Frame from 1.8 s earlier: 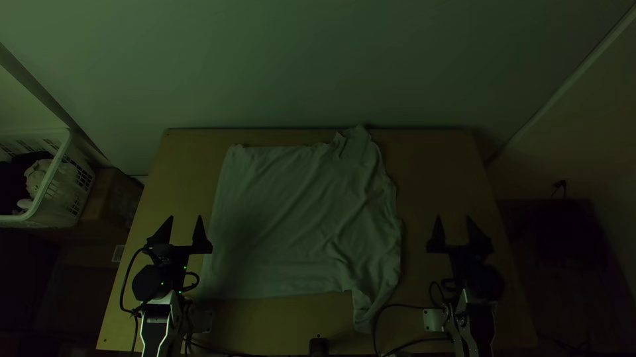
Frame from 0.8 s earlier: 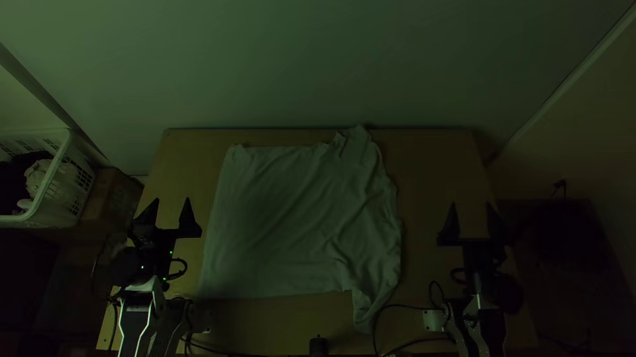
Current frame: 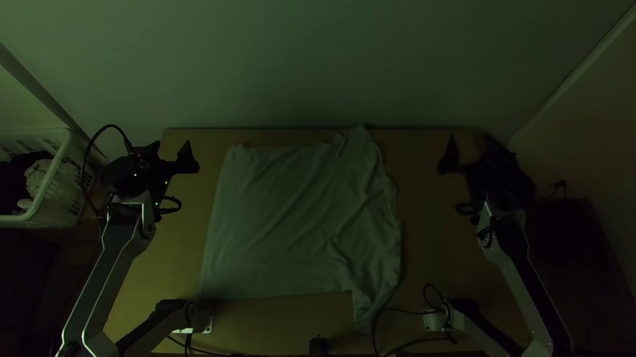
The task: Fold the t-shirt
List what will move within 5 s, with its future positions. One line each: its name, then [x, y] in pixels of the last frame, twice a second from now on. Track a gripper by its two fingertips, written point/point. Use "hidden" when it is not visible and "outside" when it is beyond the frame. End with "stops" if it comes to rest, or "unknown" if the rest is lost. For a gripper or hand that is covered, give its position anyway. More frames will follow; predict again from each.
robot's left gripper: [159, 140]/[193, 140] [180, 128]/[211, 128] [199, 133]/[225, 132] [209, 145]/[232, 144] [213, 150]/[235, 149] [219, 149]/[241, 149] [218, 149]/[241, 148] [213, 140]/[236, 139] [218, 154]/[218, 154] [216, 156]/[216, 156] [213, 168]/[213, 168]
robot's right gripper: [448, 131]/[485, 131] [410, 115]/[442, 113] [385, 120]/[410, 120] [376, 131]/[399, 134] [369, 141]/[391, 144] [362, 148]/[384, 150] [360, 150]/[382, 152] [370, 146]/[392, 149] [374, 149]/[397, 152] [375, 152]/[399, 155] [376, 163]/[400, 164]

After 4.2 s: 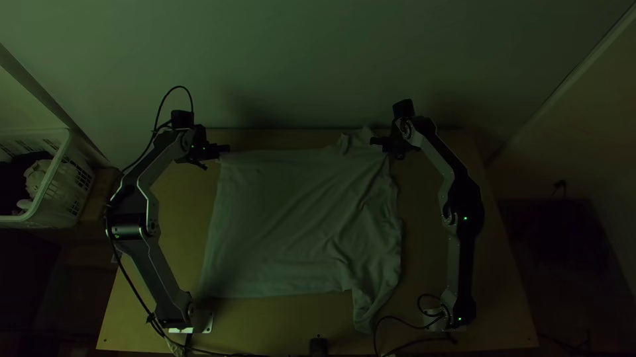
light grey t-shirt: [305, 223] [305, 228] [304, 233] stops
robot's left gripper: [217, 154]/[217, 154] [216, 160]/[216, 160] [212, 177]/[212, 177] [209, 191]/[209, 191] [201, 204]/[225, 202] [194, 205]/[219, 204] [188, 229]/[215, 233] [180, 255]/[207, 263] [177, 259]/[204, 269] [179, 260]/[204, 272] [180, 265]/[201, 281]
robot's right gripper: [374, 148]/[397, 151] [377, 157]/[400, 159] [375, 170]/[400, 171] [377, 192]/[403, 191] [379, 203]/[404, 203] [389, 204]/[416, 206] [400, 233]/[429, 236] [395, 271]/[423, 273] [381, 287]/[408, 287] [373, 293]/[399, 290] [372, 293]/[398, 290]

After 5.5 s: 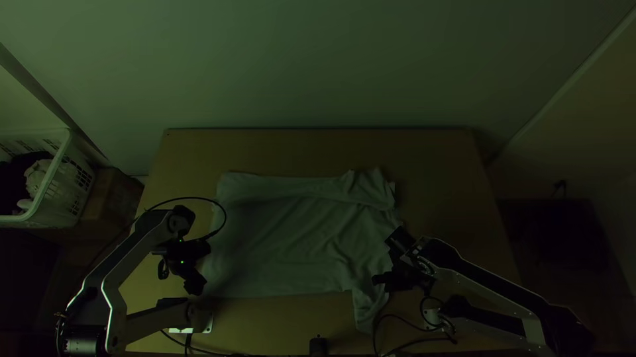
light grey t-shirt: [304, 238] [304, 238] [304, 238] [306, 237] [308, 232] [310, 224] [312, 216] [311, 207] [310, 202] stops
robot's left gripper: [184, 278]/[199, 296] [189, 282]/[203, 301] [200, 279]/[214, 300] [197, 273]/[212, 291] [190, 262]/[205, 279] [189, 235]/[205, 251] [196, 212]/[213, 227] [198, 194]/[216, 209] [204, 178]/[222, 191] [209, 179]/[227, 190] [202, 177]/[221, 182]
robot's right gripper: [371, 291]/[396, 288] [371, 290]/[397, 288] [371, 289]/[397, 287] [375, 281]/[401, 281] [380, 269]/[405, 269] [380, 252]/[405, 254] [382, 231]/[407, 234] [383, 209]/[407, 213] [384, 188]/[407, 193] [381, 180]/[403, 185] [392, 166]/[414, 172]

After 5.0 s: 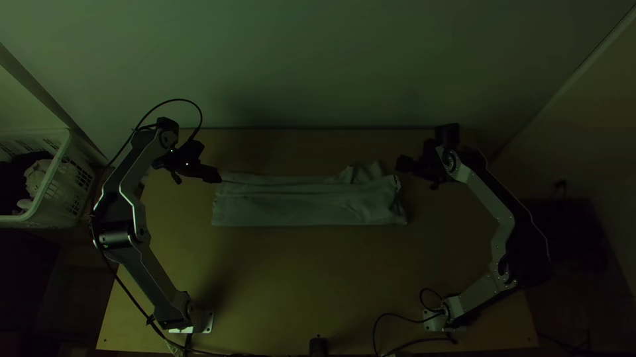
light grey t-shirt: [310, 198] [310, 198] [310, 198] [311, 198] [304, 198] [296, 198] [259, 198] [242, 194] [254, 193] [275, 194] [285, 195]
robot's left gripper: [202, 177]/[222, 183] [201, 187]/[216, 183] [208, 198]/[222, 194] [225, 197]/[239, 194] [245, 194]/[260, 192] [224, 197]/[242, 193] [176, 194]/[197, 191] [158, 176]/[184, 178] [198, 164]/[225, 173] [249, 163]/[274, 176] [295, 176]/[316, 191]
robot's right gripper: [391, 166]/[414, 173] [404, 156]/[427, 166] [412, 147]/[434, 158] [414, 144]/[436, 156] [415, 146]/[437, 158] [415, 151]/[437, 163] [413, 157]/[435, 169] [414, 161]/[436, 173] [420, 165]/[442, 176] [421, 169]/[443, 180] [422, 178]/[443, 189]

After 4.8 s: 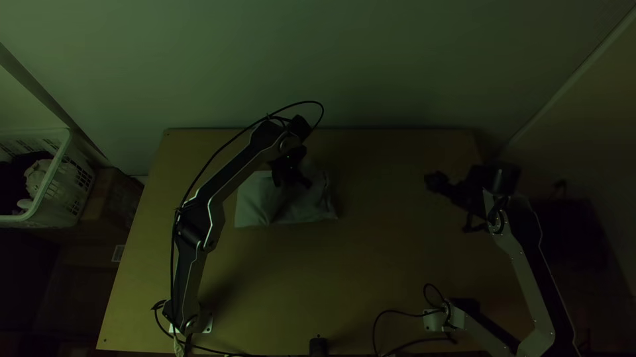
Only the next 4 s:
robot's left gripper: [278, 176]/[300, 190] [313, 173]/[335, 188] [278, 141]/[305, 151] [206, 112]/[240, 118] [125, 131]/[167, 132] [104, 173]/[149, 169] [127, 207]/[166, 202] [152, 221]/[186, 217] [158, 225]/[190, 221]
robot's right gripper: [422, 174]/[444, 185] [417, 187]/[438, 197] [418, 181]/[442, 187] [455, 133]/[490, 134] [498, 133]/[542, 132] [504, 177]/[551, 173] [473, 204]/[514, 200] [436, 212]/[468, 209] [428, 218]/[455, 218]

